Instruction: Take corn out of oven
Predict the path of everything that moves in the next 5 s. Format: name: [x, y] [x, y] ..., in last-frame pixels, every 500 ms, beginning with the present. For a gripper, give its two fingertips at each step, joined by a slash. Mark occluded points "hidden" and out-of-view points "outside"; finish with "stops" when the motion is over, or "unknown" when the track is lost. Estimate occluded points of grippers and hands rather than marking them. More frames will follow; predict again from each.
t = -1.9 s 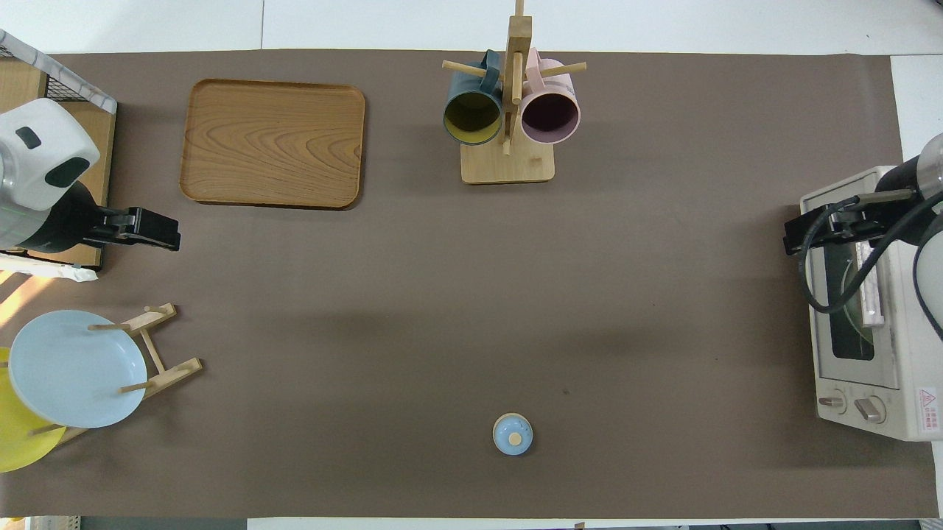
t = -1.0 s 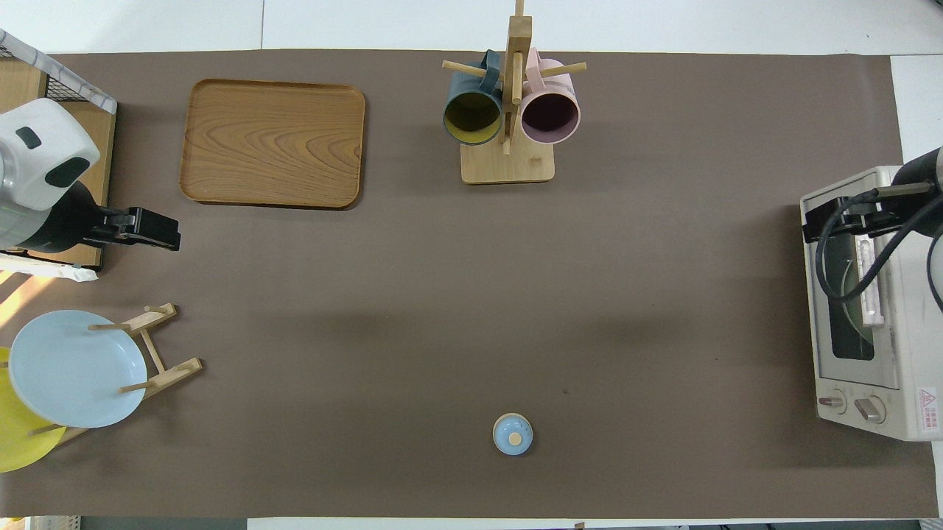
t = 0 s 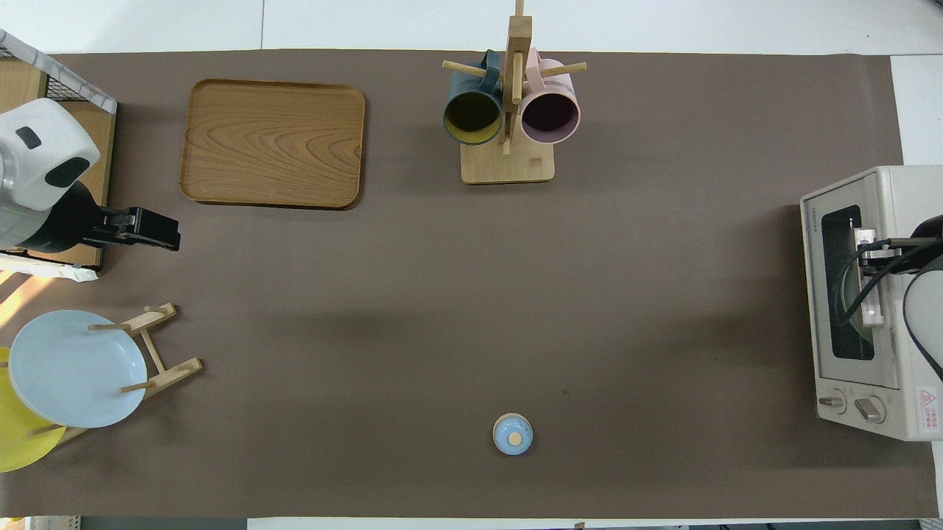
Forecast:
toaster oven door: [849, 283] [842, 283] [806, 283] [771, 287] stops
light green plate: [878, 292] [878, 292] hidden hidden hidden [871, 292] [852, 293] [839, 292] [814, 289] hidden hidden
robot's right gripper: [870, 267]/[870, 267] [855, 267]/[854, 267] [778, 270]/[777, 270] [716, 274]/[715, 274] [699, 276]/[699, 276] [692, 268]/[692, 268] [792, 283]/[756, 277] [794, 295]/[770, 292] [778, 298]/[775, 297] [680, 290]/[679, 290] [534, 291]/[533, 290]

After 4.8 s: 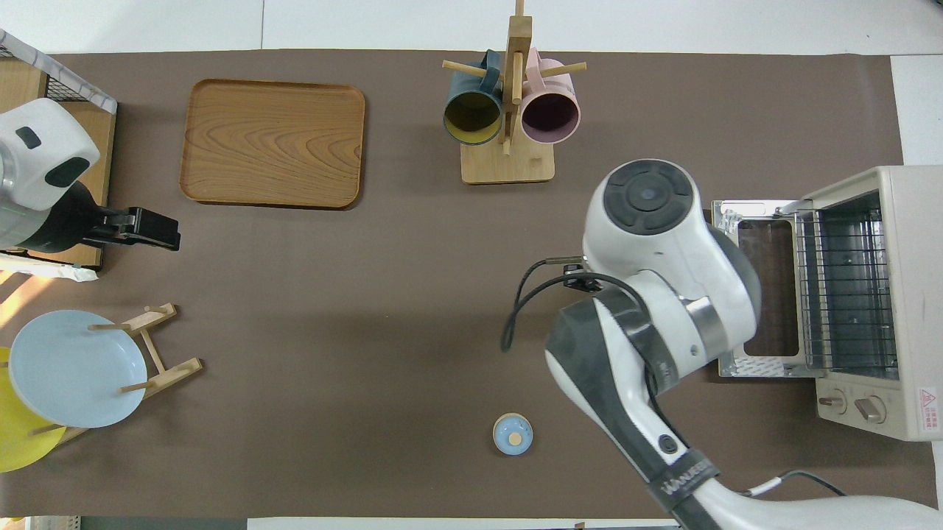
toaster oven door: [765, 289] [765, 289] [765, 289] [765, 289] [765, 289] [765, 289] [765, 289] [771, 287] [802, 284] [839, 283] [849, 283]
robot's left gripper: [175, 239]/[102, 237] [173, 238]/[100, 237] [163, 237]/[90, 237] [163, 231]/[90, 231] [260, 243]/[191, 230] [409, 280]/[351, 260] [501, 303]/[450, 281] [533, 301]/[485, 278] [539, 314]/[493, 290] [538, 318]/[492, 294] [526, 315]/[497, 301]
robot's right gripper: [616, 289]/[614, 289] [478, 290]/[477, 290] [471, 286]/[466, 285] [514, 266]/[492, 261] [644, 267]/[643, 267] [696, 281]/[696, 281] [709, 283]/[709, 283] [714, 283]/[714, 283] [792, 277]/[791, 277] [860, 281]/[859, 281] [884, 291]/[883, 291]

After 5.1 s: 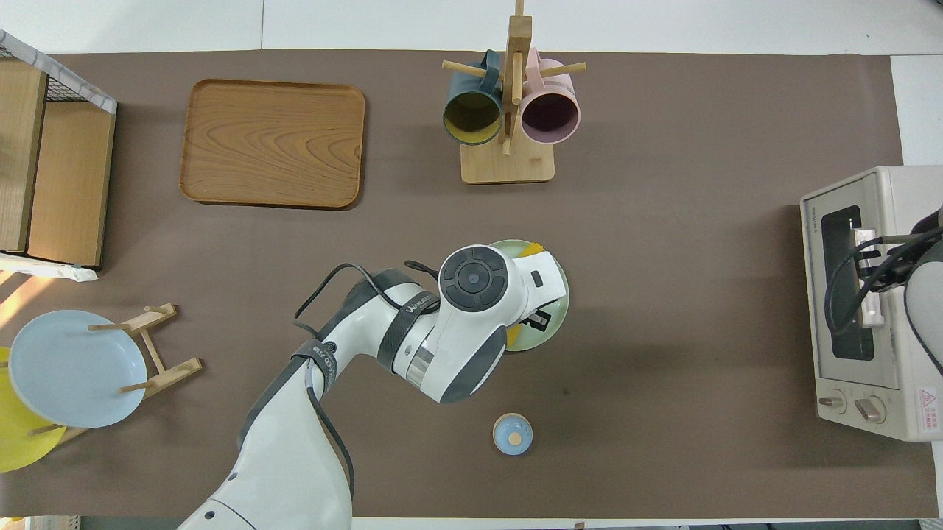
yellow corn cob: [517, 293] [490, 270] [366, 200] [225, 161] [245, 134] [263, 121] [266, 129] stops
robot's left gripper: [525, 313]/[498, 301] [507, 290]/[478, 281] [384, 217]/[352, 216] [242, 177]/[211, 178] [263, 144]/[234, 146] [280, 136]/[253, 137] [288, 140]/[247, 141] [275, 128]/[224, 131] [187, 142]/[121, 147] [146, 210]/[71, 216] [167, 249]/[93, 252]
robot's right gripper: [878, 283]/[877, 283] [826, 258]/[787, 263] [853, 238]/[776, 248] [855, 233]/[777, 243] [862, 236]/[784, 245] [866, 256]/[787, 266] [866, 254]/[786, 264] stops

